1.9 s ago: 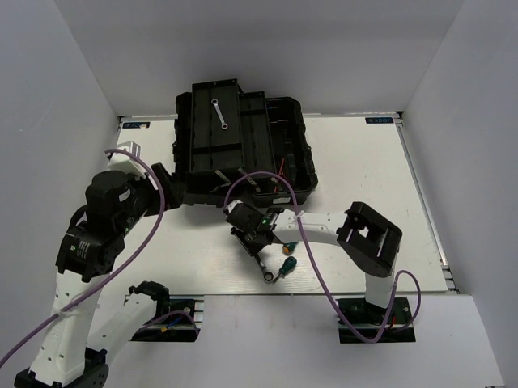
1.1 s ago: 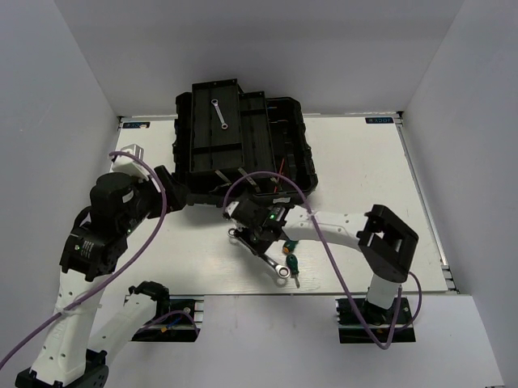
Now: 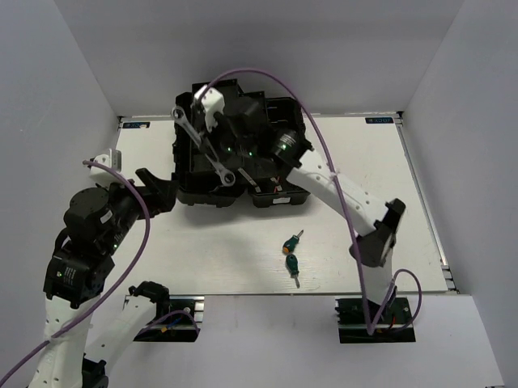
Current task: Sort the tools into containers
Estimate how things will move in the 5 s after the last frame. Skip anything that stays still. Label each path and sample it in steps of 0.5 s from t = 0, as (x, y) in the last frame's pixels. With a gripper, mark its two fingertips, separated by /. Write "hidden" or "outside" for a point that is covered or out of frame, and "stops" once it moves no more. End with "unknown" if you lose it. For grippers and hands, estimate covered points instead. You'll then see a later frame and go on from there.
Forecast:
large silver wrench: (204, 146) (207, 98) (230, 85) (223, 104) (223, 111) stops
green screwdriver with orange cap: (292, 242) (292, 242) (292, 242) (292, 242) (292, 242) (292, 242) (292, 242) (292, 242) (292, 242) (290, 242) (286, 232)
robot's left gripper: (151, 185)/(177, 180) (153, 184)/(178, 178) (160, 182)/(184, 176) (171, 184)/(194, 179) (188, 181)/(205, 178) (230, 188)/(238, 189) (255, 219)/(268, 228) (231, 227)/(247, 236) (225, 234)/(242, 242) stops
robot's right gripper: (200, 146)/(203, 143) (207, 97)/(210, 95) (228, 83)/(232, 82) (221, 102)/(226, 101) (223, 104)/(231, 102) (290, 161)/(298, 157) (300, 250)/(312, 245) (283, 245)/(300, 248) (286, 236)/(301, 241) (286, 239)/(295, 242) (283, 231)/(289, 233)

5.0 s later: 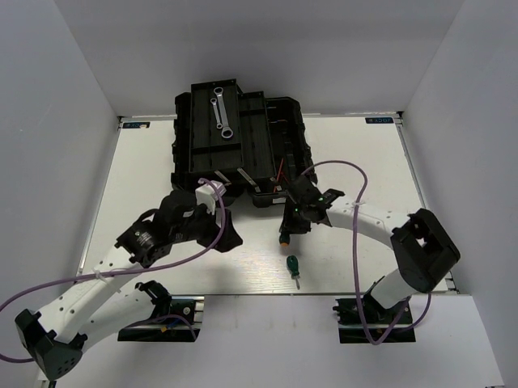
green screwdriver with orange cap: (286, 232) (277, 203) (262, 147) stops
robot's left gripper: (225, 233)/(242, 241) (230, 229)/(246, 237) (234, 223)/(252, 231) (244, 224)/(262, 232) (276, 228)/(284, 232) (289, 247)/(308, 251) (287, 262)/(307, 259) (284, 267)/(300, 265) (293, 256)/(304, 256) (285, 158)/(296, 158) (246, 112)/(256, 109)
robot's right gripper: (281, 230)/(288, 231) (269, 198)/(275, 196) (252, 141)/(257, 140) (253, 139)/(268, 135) (301, 122)/(301, 122) (339, 165)/(349, 166) (341, 172)/(350, 175) (350, 175)/(358, 179) (355, 177)/(358, 178) (355, 184)/(355, 184) (354, 192)/(354, 192)

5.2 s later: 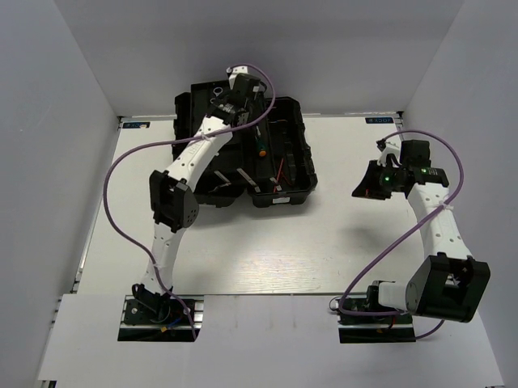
large silver wrench: (222, 112) (222, 112) (222, 112) (222, 112) (222, 112) (222, 112) (222, 112) (223, 111) (231, 108) (245, 104) (257, 103)
green screwdriver with orange cap: (260, 146) (260, 146) (260, 146) (260, 146) (260, 146) (260, 146) (260, 146) (260, 145) (265, 143) (273, 142) (280, 141)
green stubby screwdriver: hidden hidden (260, 128) (260, 129) (260, 129) (260, 129) (260, 129) (261, 128) (267, 127) (276, 125) (284, 126)
black toolbox: (244, 146) (244, 146) (244, 146) (244, 146) (244, 146) (244, 146) (244, 146) (244, 145) (246, 142) (249, 138) (253, 135)
small silver wrench: (216, 113) (216, 113) (216, 113) hidden (216, 113) (216, 113) (216, 113) (217, 112) (225, 108) (239, 104) (251, 103)
robot's left gripper: (249, 116)/(259, 114) (254, 123)/(267, 119) (257, 106)/(272, 103) (147, 92)/(157, 86) (157, 150)/(170, 139) (168, 150)/(181, 141) (176, 157)/(185, 151) (176, 155)/(186, 150) (180, 140)/(191, 136) (188, 128)/(200, 126) (202, 114)/(215, 113)
robot's right gripper: (353, 194)/(353, 194) (351, 197)/(354, 197) (352, 195)/(352, 195) (334, 172)/(342, 172) (324, 150)/(330, 149) (319, 154)/(327, 153) (308, 155)/(316, 154) (302, 160)/(310, 159) (305, 160)/(312, 159) (308, 162)/(315, 161) (310, 163)/(318, 162)

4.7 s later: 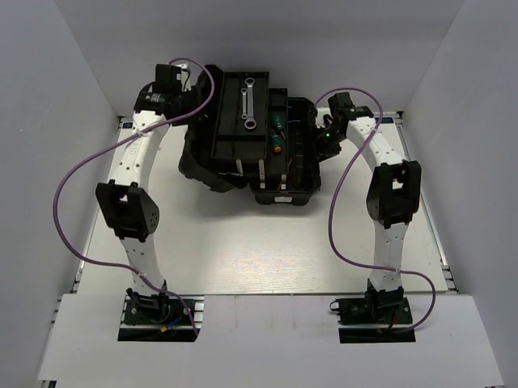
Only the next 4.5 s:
large silver wrench: (250, 103) (261, 103) hidden hidden hidden hidden hidden hidden hidden hidden
black toolbox: (250, 137) (254, 133) (267, 137) (269, 143) (272, 146) (273, 146) (273, 146) (278, 147) stops
small silver wrench: (244, 103) (256, 103) hidden hidden hidden hidden hidden hidden hidden hidden
robot's left gripper: (193, 121)/(206, 119) (207, 110)/(220, 109) (281, 109)/(283, 109) (308, 130)/(308, 130) (291, 111)/(301, 110) (225, 133)/(233, 131) (232, 168)/(238, 166) (243, 176)/(248, 175) (211, 160)/(236, 156) (210, 168)/(235, 168)
robot's right gripper: (308, 162)/(316, 161) (310, 164)/(318, 163) (308, 166)/(315, 165) (299, 169)/(307, 168) (308, 161)/(318, 161) (324, 148)/(324, 148) (304, 148)/(304, 148) (311, 148)/(311, 148) (324, 158)/(346, 151) (333, 186)/(357, 181)

